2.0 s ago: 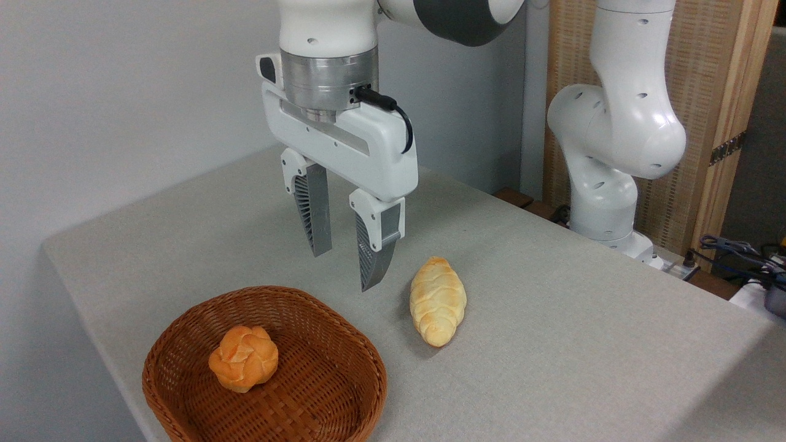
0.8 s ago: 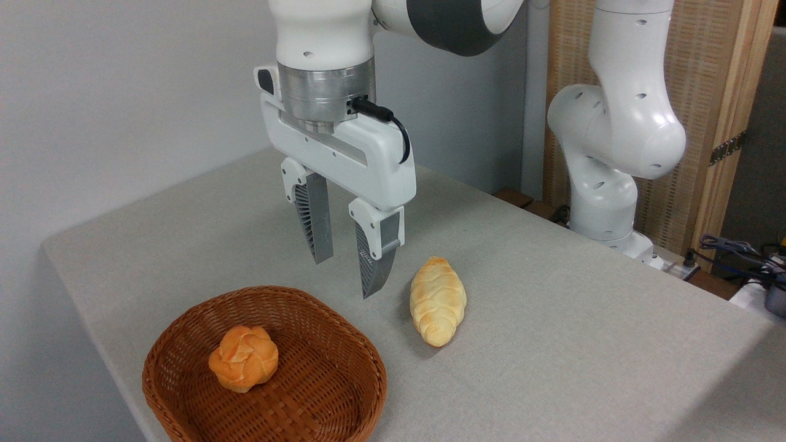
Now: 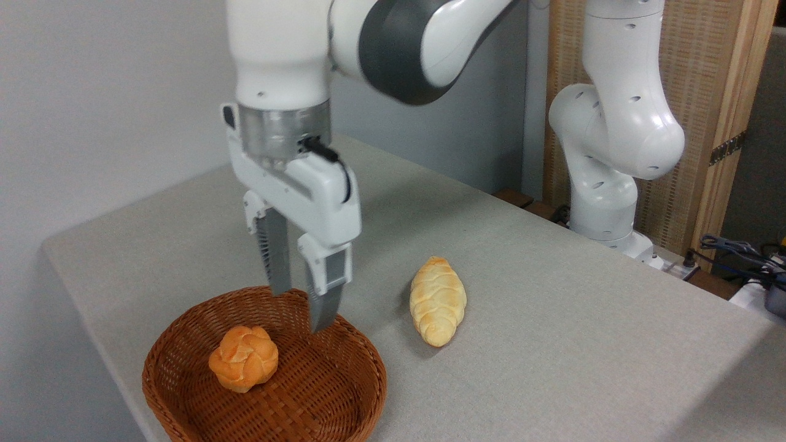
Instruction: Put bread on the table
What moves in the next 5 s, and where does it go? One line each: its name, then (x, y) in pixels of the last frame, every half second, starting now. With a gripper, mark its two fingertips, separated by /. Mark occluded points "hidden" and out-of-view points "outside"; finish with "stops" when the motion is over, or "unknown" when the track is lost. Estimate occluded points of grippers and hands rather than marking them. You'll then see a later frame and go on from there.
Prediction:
round orange bread roll: (243, 359) (243, 359) (244, 361) (244, 362) (244, 359) (241, 346) stops
robot gripper: (281, 292)/(321, 329) (231, 320)/(259, 359) (230, 346)/(257, 386) (230, 353)/(255, 388) (230, 352)/(247, 372) (226, 320)/(243, 339) (235, 313)/(259, 341) (245, 306)/(276, 342) (247, 309)/(279, 348) (244, 318)/(273, 356) (240, 327)/(268, 364)

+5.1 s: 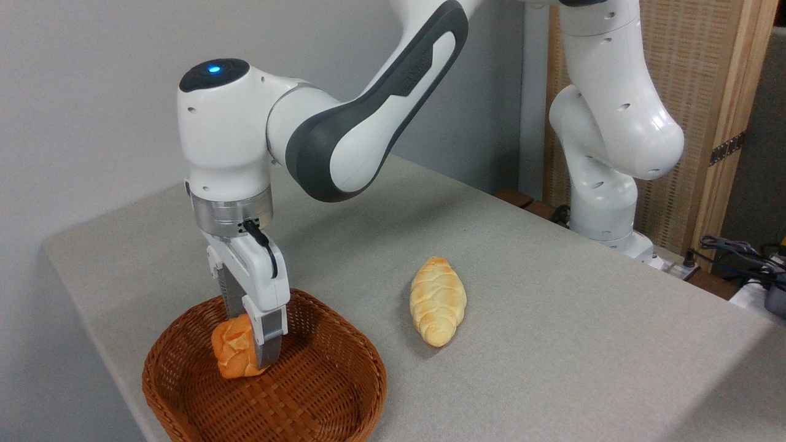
round orange bread roll: (243, 345) (239, 349) (236, 351) (230, 332) (254, 282) (311, 257) (344, 274) (355, 272) stops
robot gripper: (239, 329)/(267, 366) (243, 334)/(267, 367) (245, 336)/(264, 365) (241, 318)/(257, 344) (264, 270)/(282, 292) (318, 245)/(340, 264) (348, 260)/(370, 279) (313, 252)/(340, 279) (288, 249)/(320, 279) (276, 259)/(317, 290) (276, 259)/(317, 291)

